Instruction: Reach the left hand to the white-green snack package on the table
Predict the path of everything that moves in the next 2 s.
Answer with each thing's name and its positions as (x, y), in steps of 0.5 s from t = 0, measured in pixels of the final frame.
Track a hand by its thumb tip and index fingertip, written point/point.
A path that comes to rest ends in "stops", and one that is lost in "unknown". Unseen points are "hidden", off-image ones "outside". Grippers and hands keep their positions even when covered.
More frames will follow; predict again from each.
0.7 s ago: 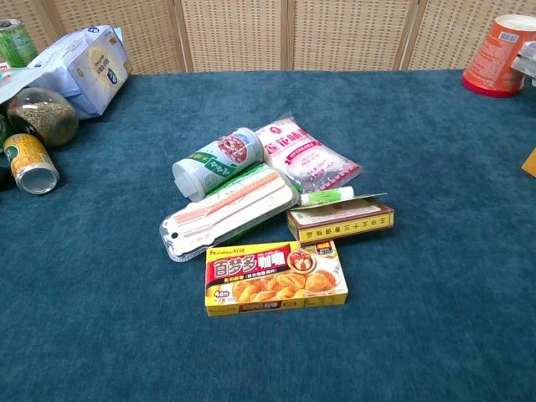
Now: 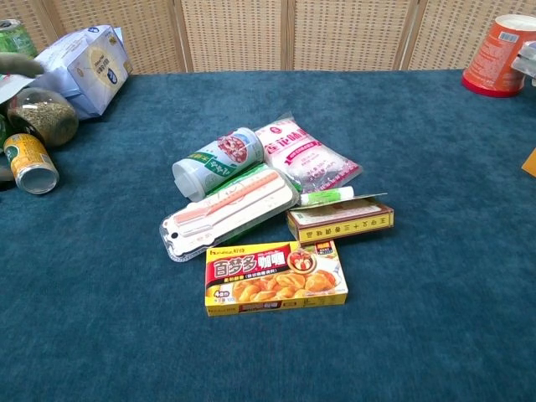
white-green porridge can: (219, 163) (219, 163) (213, 160) (203, 156) (202, 157)
left robot hand: (13, 175)/(42, 69) (159, 176)/(186, 85) (209, 181)/(235, 101) (188, 186)/(217, 111) (204, 190)/(231, 119)

